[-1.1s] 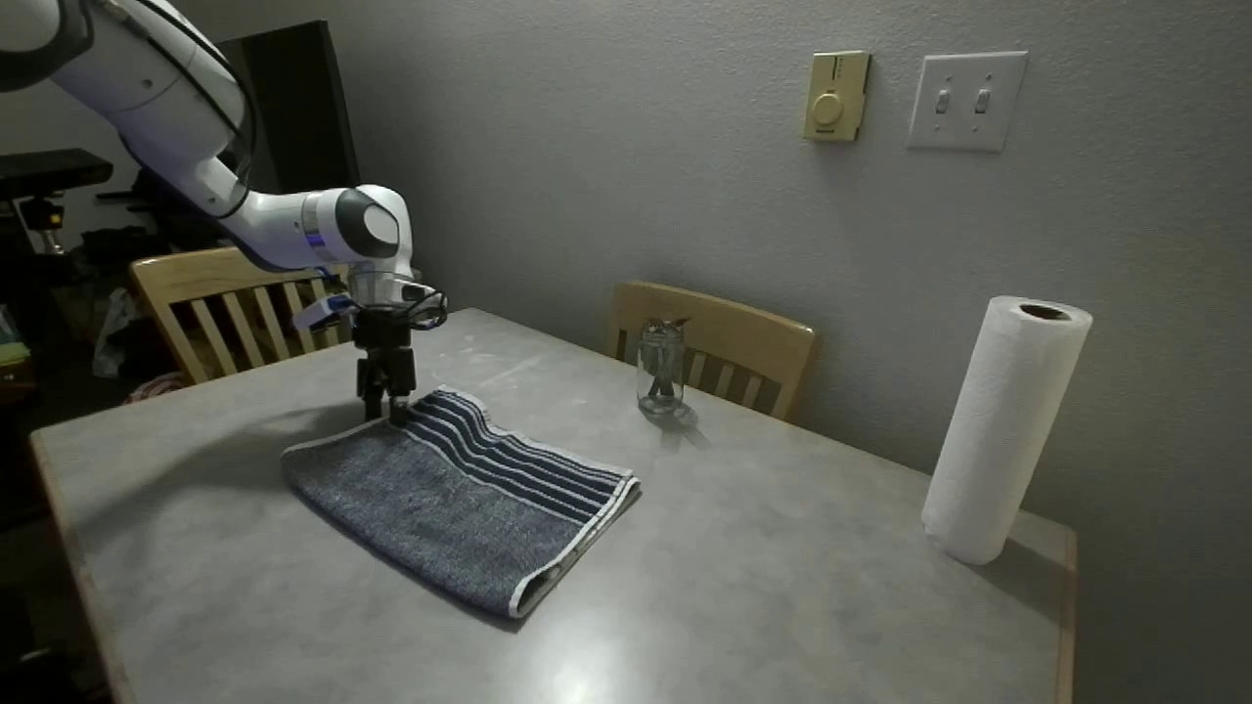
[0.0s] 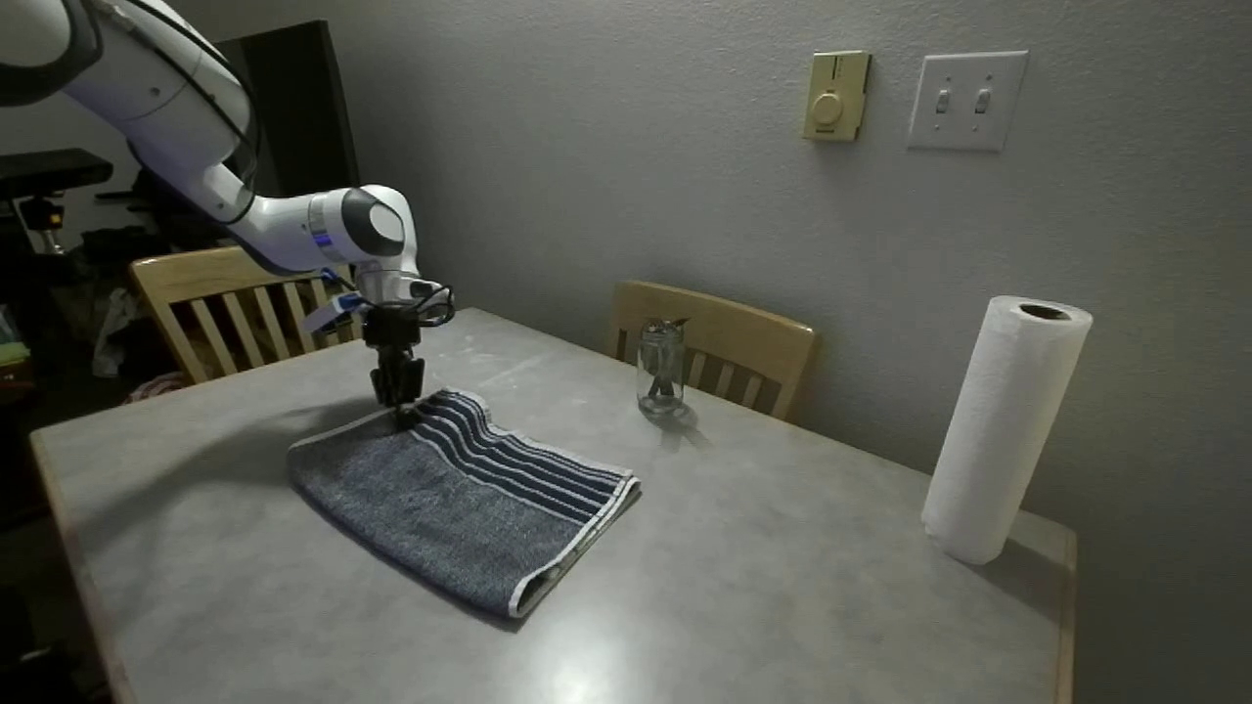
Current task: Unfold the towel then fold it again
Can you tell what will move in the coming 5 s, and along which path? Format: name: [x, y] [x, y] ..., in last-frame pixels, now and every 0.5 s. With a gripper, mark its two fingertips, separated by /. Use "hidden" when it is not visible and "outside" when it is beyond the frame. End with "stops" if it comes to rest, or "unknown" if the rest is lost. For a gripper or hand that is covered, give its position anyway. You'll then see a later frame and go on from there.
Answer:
blue-gray striped towel: [467, 497] [475, 492] [483, 489] [488, 480] [479, 467] [465, 464] [459, 467] [463, 466] [472, 467] [492, 496] [501, 514]
gripper: [407, 428]/[399, 429] [419, 422]/[417, 422] [442, 410]/[439, 410] [453, 394]/[449, 394] [441, 369]/[437, 368] [426, 366]/[422, 365] [417, 373]/[413, 372] [440, 358]/[435, 358] [468, 361]/[463, 361] [492, 429]/[486, 429] [503, 469]/[498, 470]

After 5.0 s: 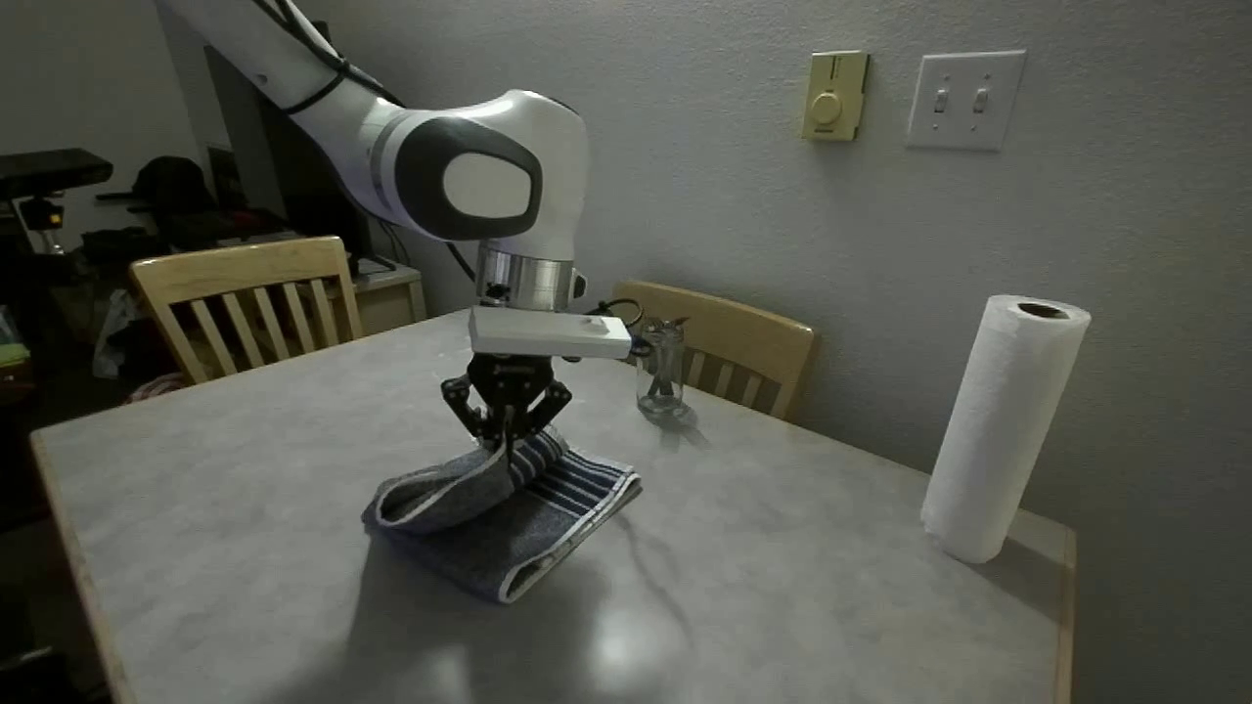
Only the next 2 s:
blue-gray striped towel: [501, 514] [504, 531] [506, 546] [508, 560] [509, 561]
gripper: [503, 469]/[498, 470] [519, 487]/[514, 488] [573, 505]/[540, 518] [606, 462]/[537, 489] [614, 437]/[508, 451]

